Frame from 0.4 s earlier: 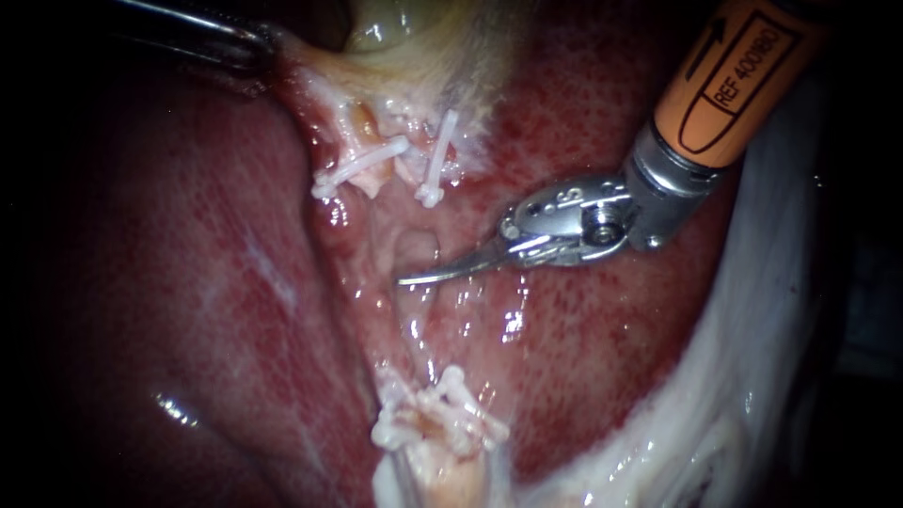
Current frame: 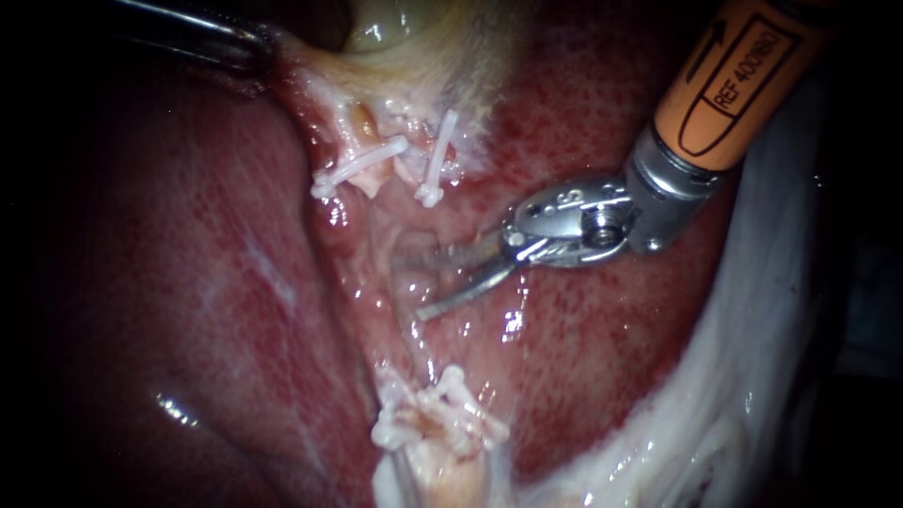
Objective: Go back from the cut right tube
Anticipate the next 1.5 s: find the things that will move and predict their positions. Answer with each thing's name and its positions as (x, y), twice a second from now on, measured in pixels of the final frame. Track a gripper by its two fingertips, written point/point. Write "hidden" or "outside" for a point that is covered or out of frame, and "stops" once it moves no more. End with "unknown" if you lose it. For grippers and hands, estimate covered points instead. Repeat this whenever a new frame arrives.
right gripper (scissors): (391, 261)/(416, 315) (382, 233)/(405, 305) (497, 254)/(505, 340) (545, 242)/(556, 328)

